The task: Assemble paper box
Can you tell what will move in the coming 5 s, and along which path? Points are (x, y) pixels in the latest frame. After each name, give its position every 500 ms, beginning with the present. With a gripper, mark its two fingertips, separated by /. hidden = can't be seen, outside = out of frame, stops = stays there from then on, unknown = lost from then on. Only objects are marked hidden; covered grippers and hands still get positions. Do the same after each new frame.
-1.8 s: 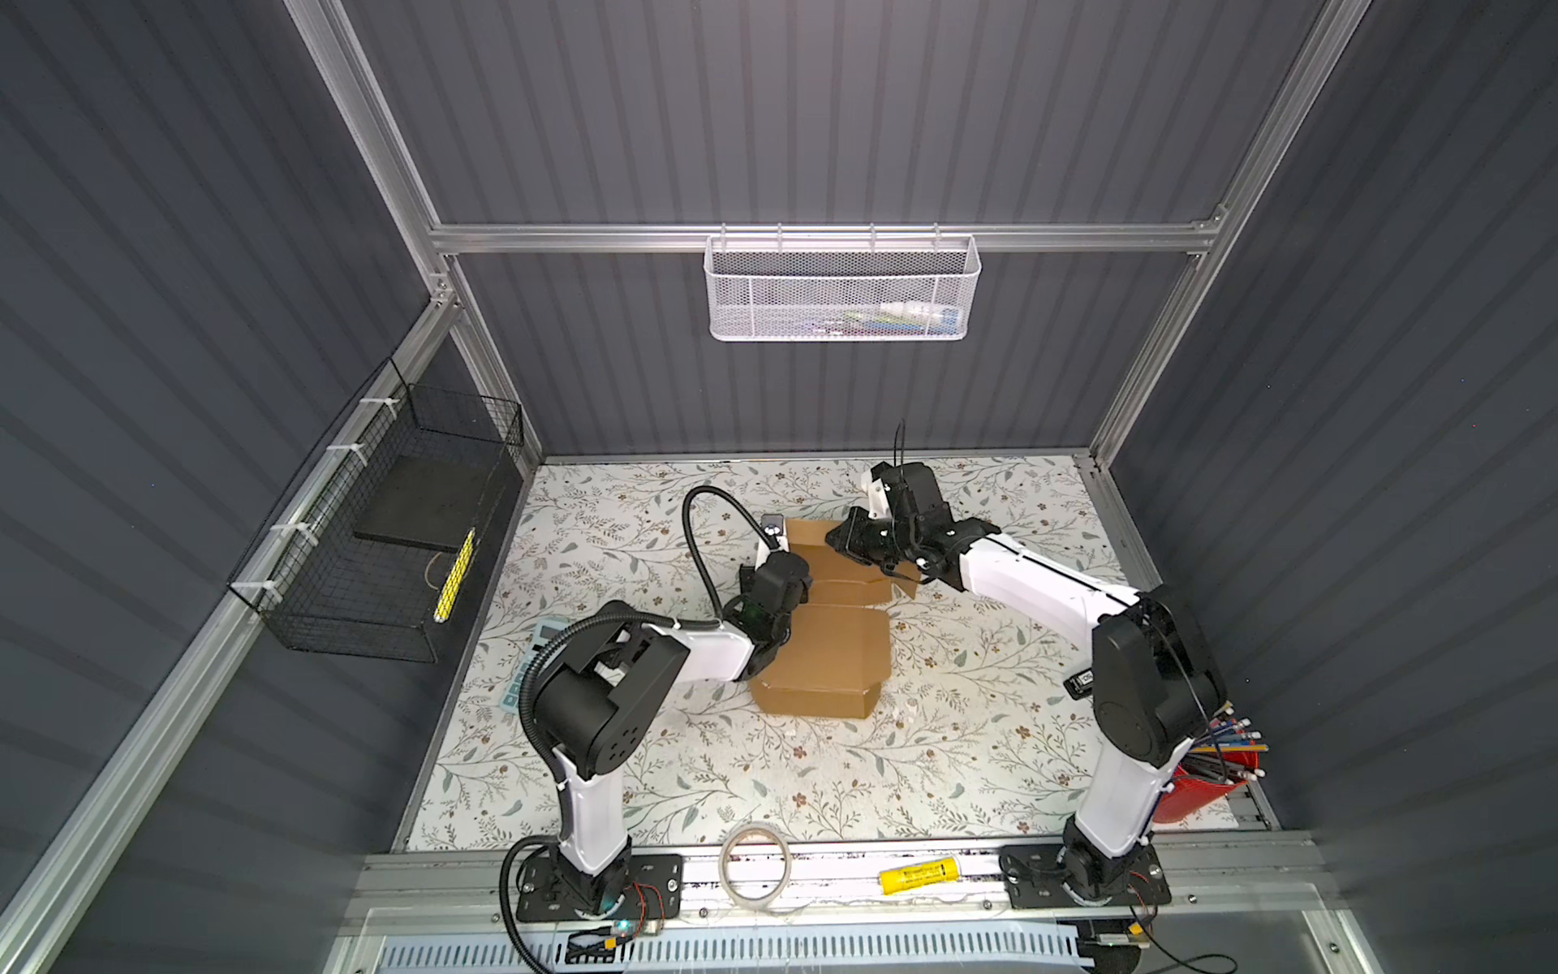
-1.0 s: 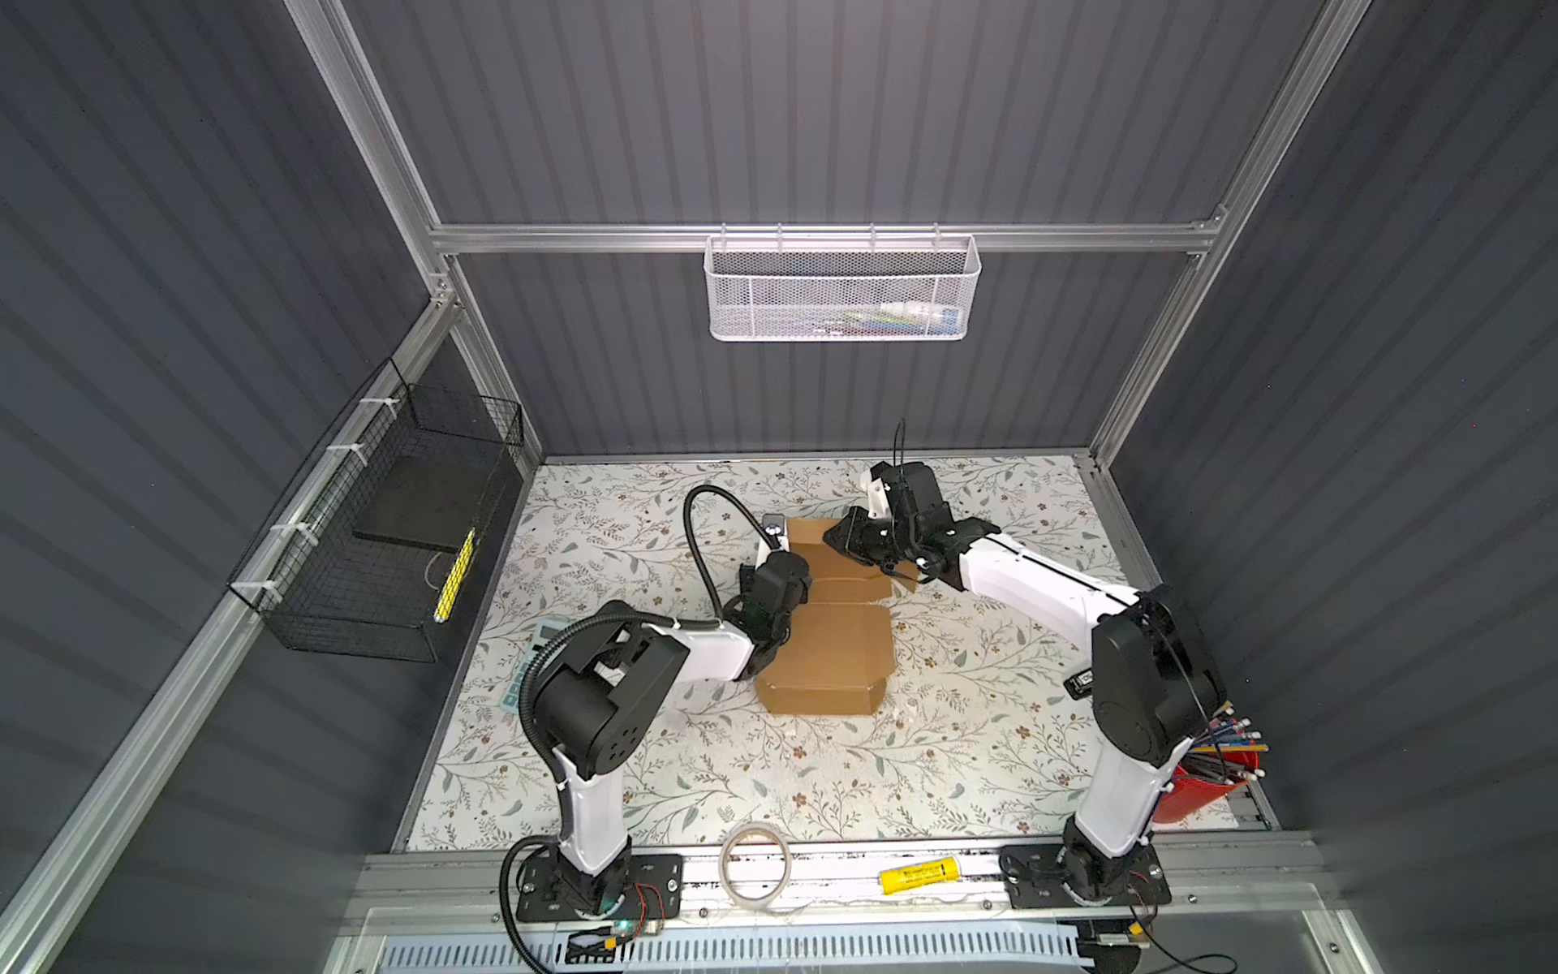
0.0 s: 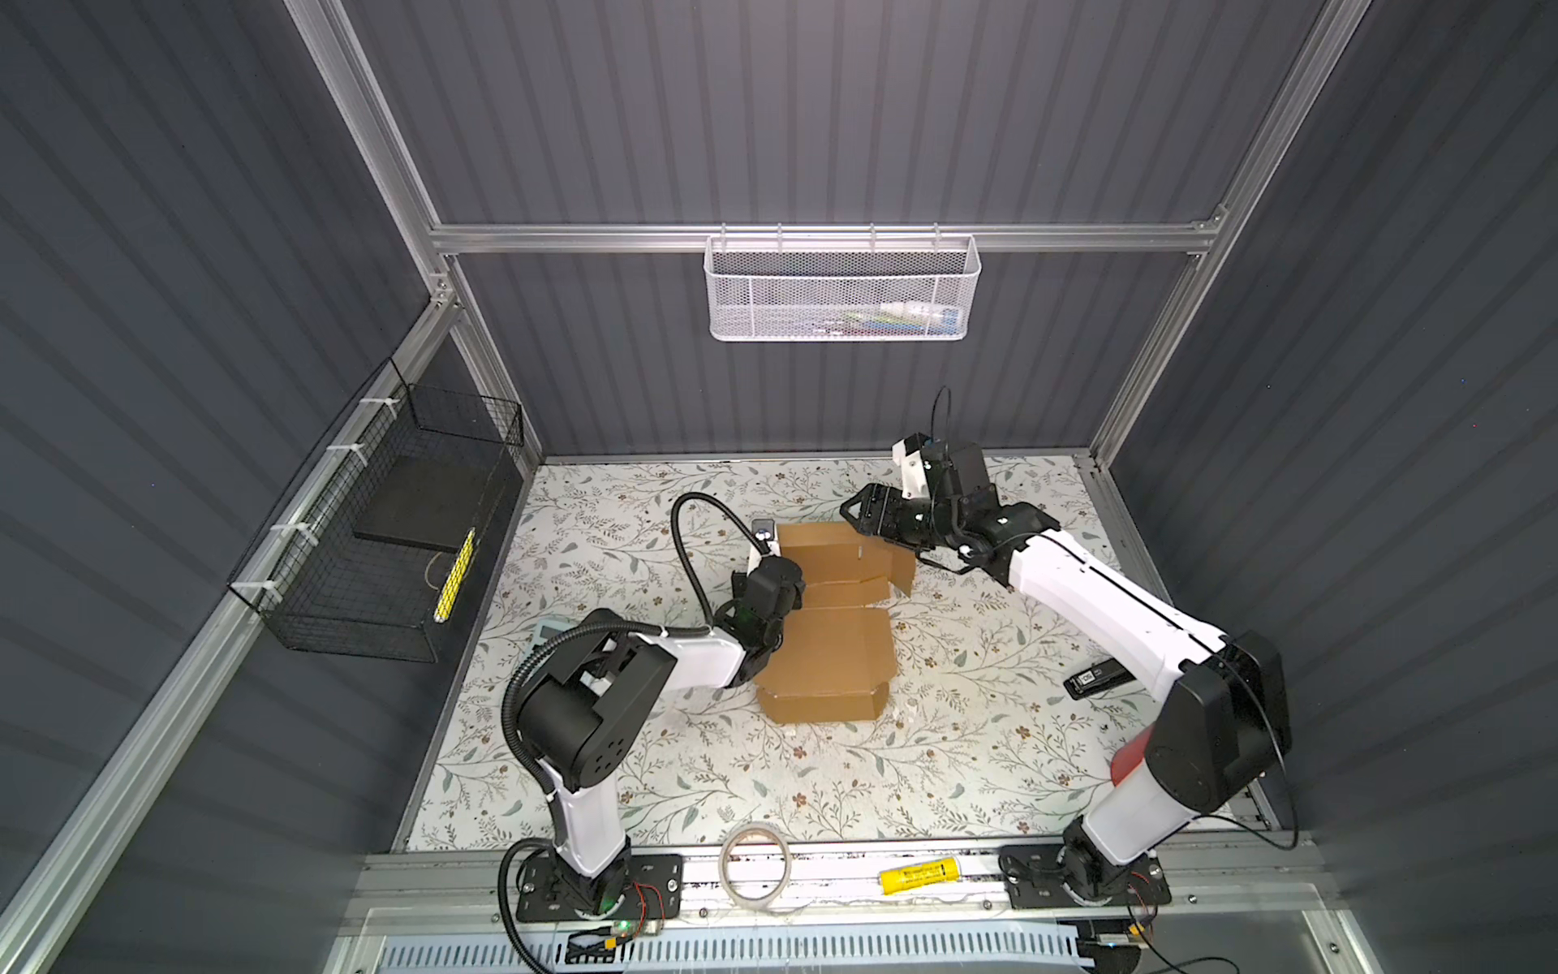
robot's right gripper: (843, 508)/(875, 517) (881, 508)/(916, 520) (867, 523)/(901, 535) (851, 529)/(884, 541) (837, 524)/(868, 536) (824, 529)/(854, 540) (826, 528)/(857, 539) (849, 554)/(883, 563) (864, 580)/(900, 586) stops

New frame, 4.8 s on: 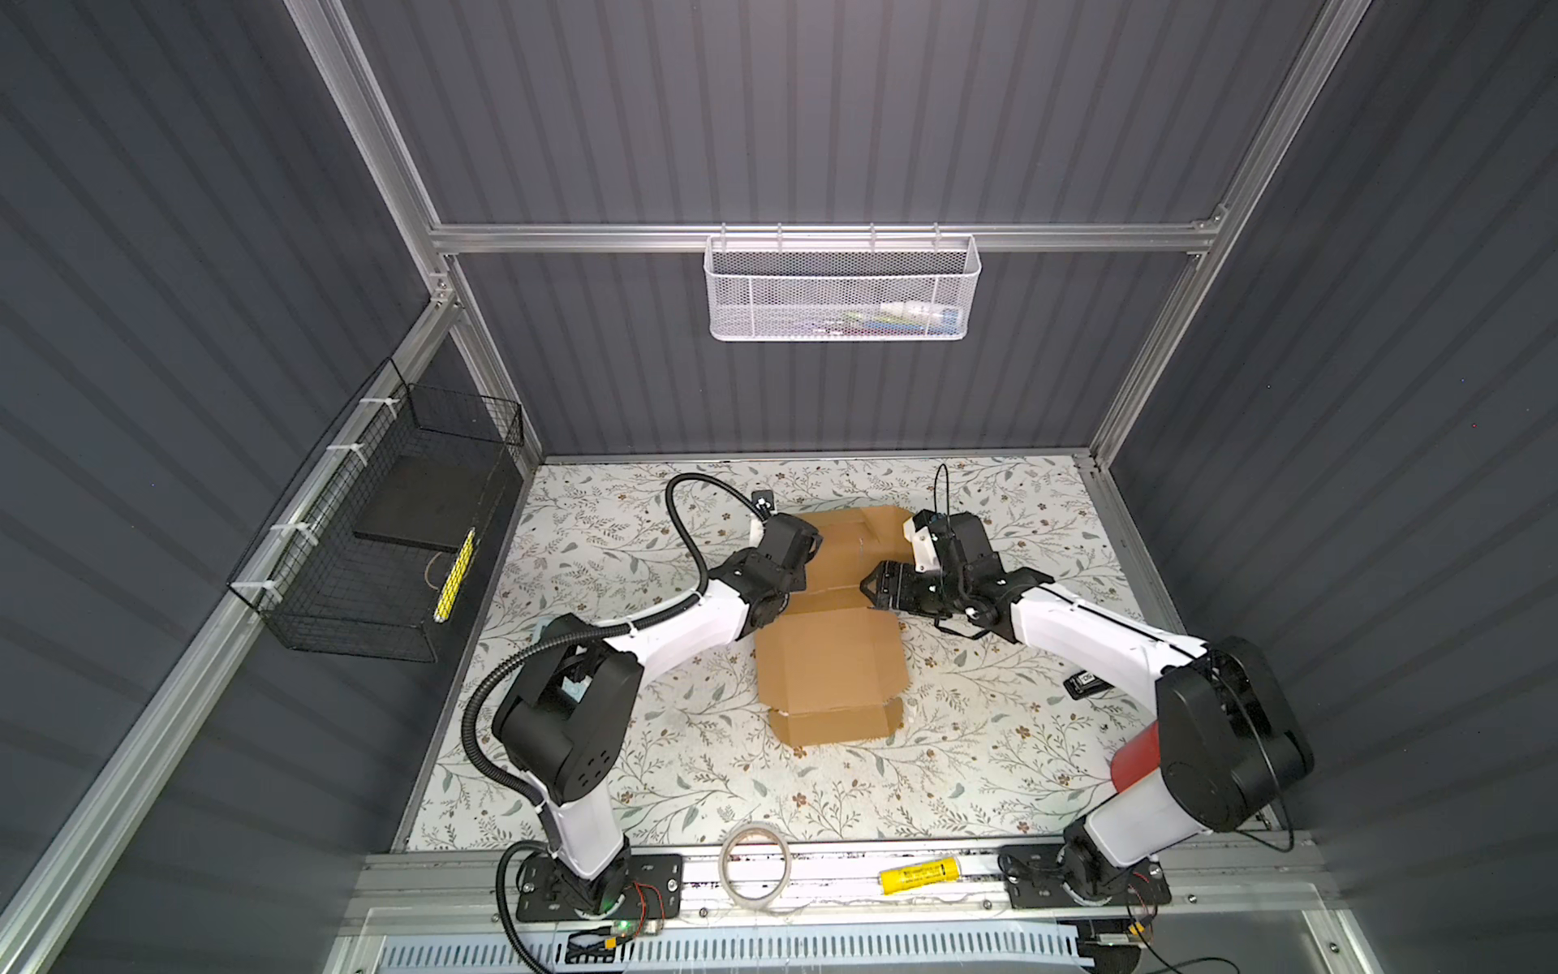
robot's right gripper: (861, 583)/(898, 589) (862, 588)/(898, 595) (857, 591)/(892, 598) (849, 586)/(883, 589) (833, 581)/(868, 580) (836, 582)/(872, 581) (866, 565)/(903, 564) (933, 547)/(970, 552) (951, 545)/(985, 552) (938, 553)/(970, 556) (921, 559)/(955, 557)

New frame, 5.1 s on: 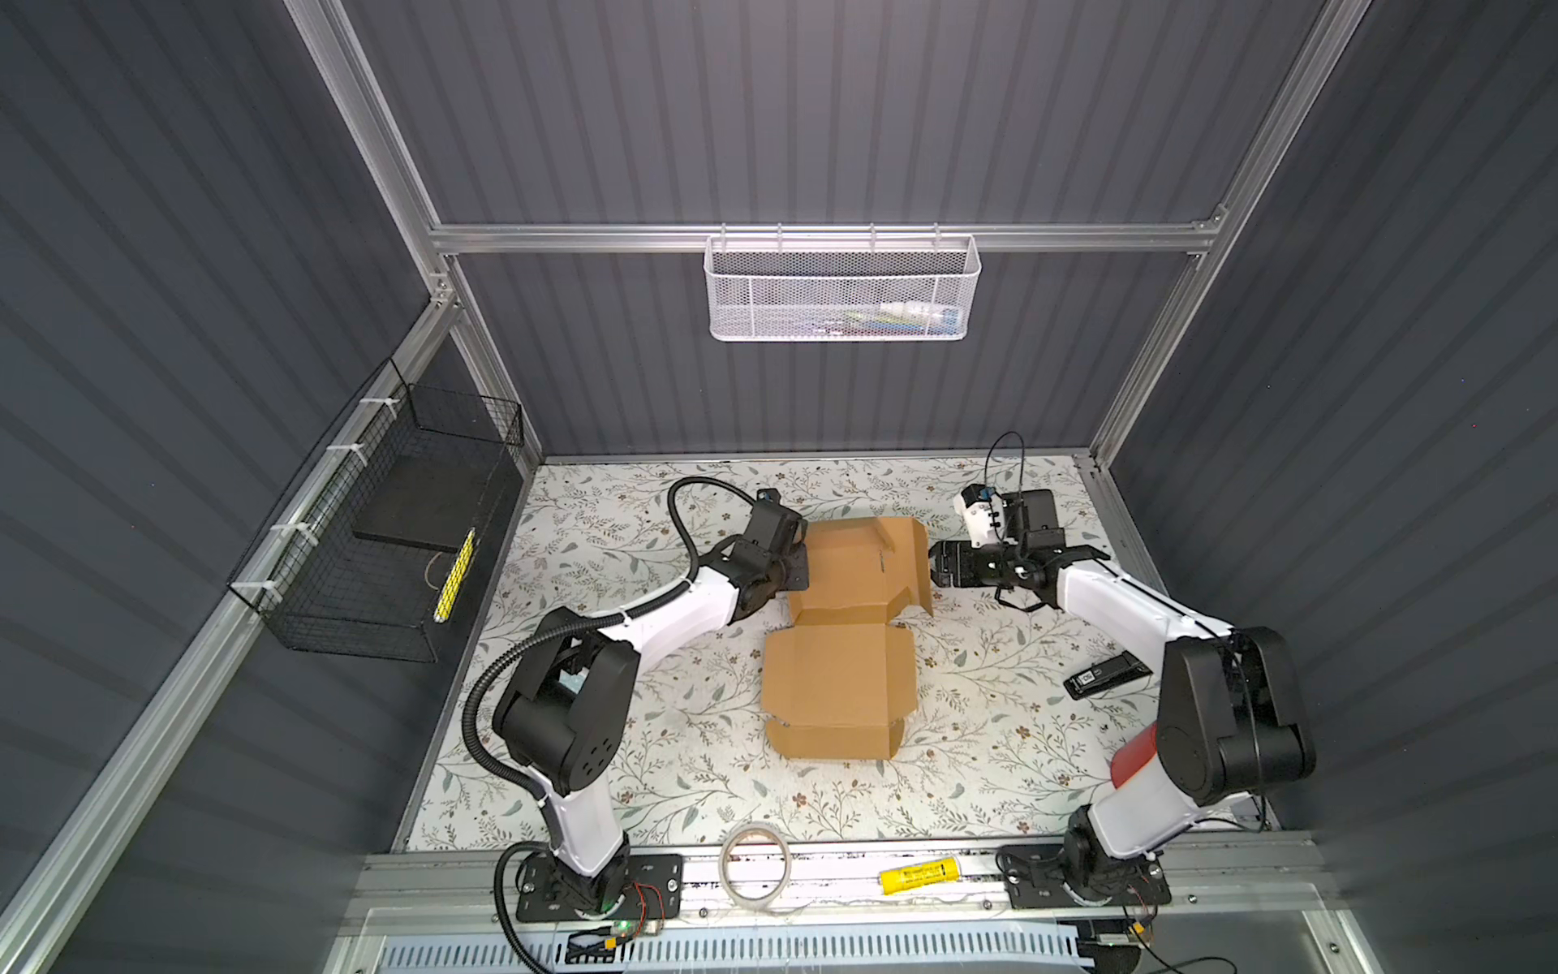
robot's right gripper: (919, 560)/(953, 557) (901, 567)/(933, 561) (893, 566)/(924, 558) (886, 568)/(916, 559) (878, 573)/(905, 565) (870, 574)/(893, 568) (863, 566)/(889, 560) (863, 563)/(889, 558) (864, 561)/(888, 557) stops

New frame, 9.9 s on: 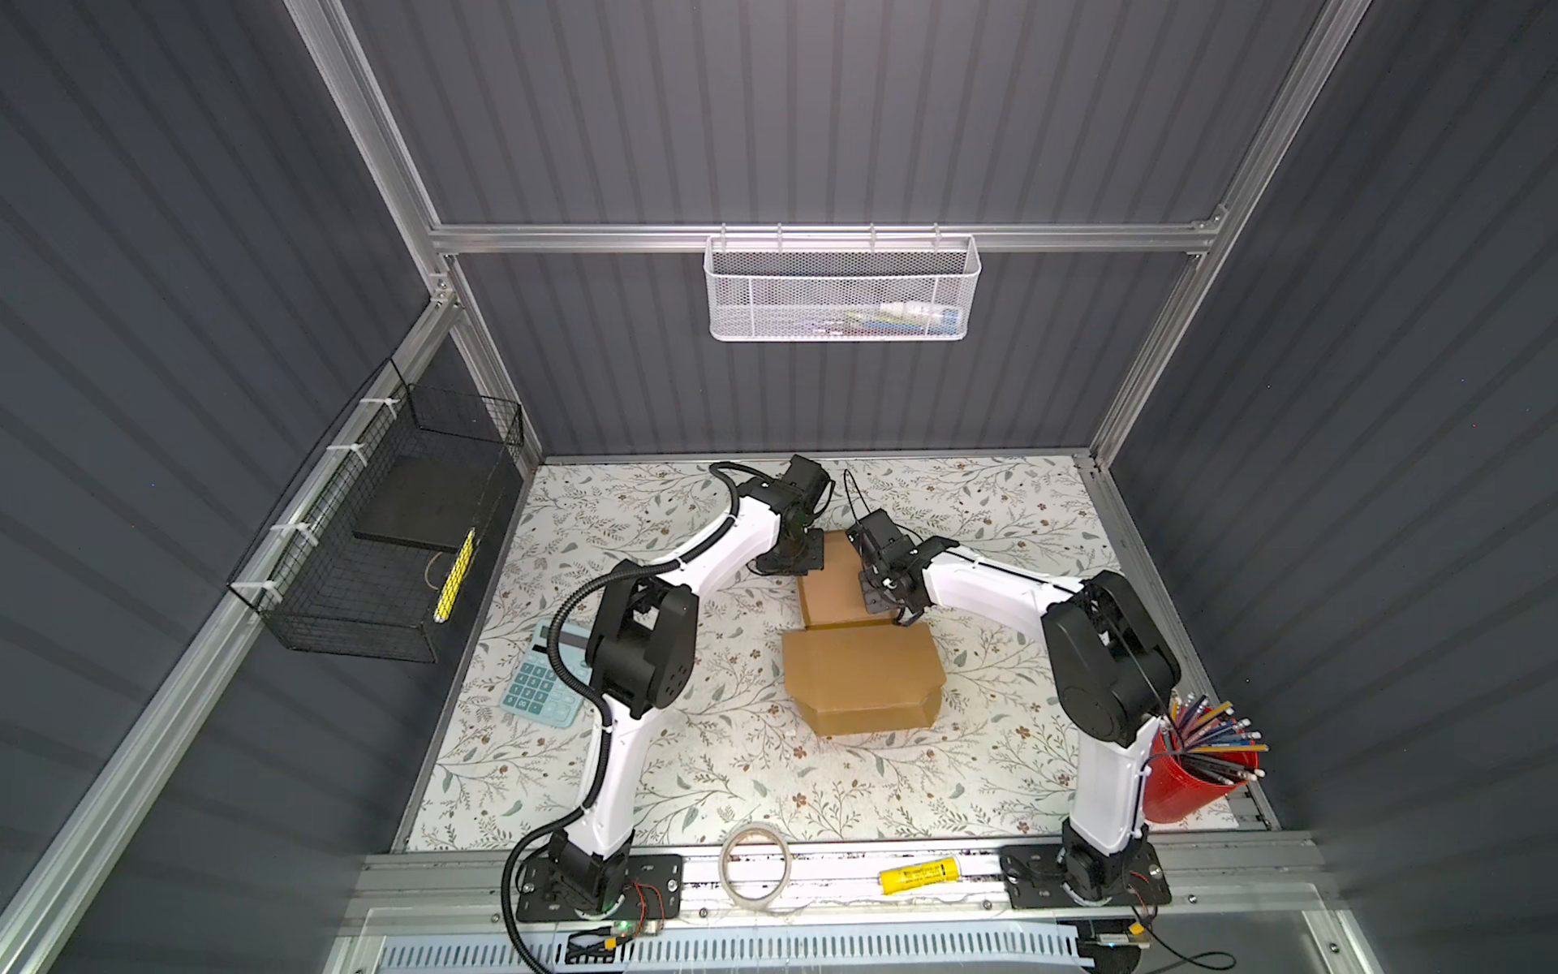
robot's right gripper: (884, 585)/(889, 584) (880, 588)/(892, 585) (881, 577)/(894, 574) (885, 576)/(891, 575) (884, 575)/(892, 573) (883, 577)/(896, 574) (881, 575)/(899, 572) (879, 566)/(901, 563) (891, 549)/(914, 547) (881, 561)/(910, 558) (869, 569)/(901, 565)

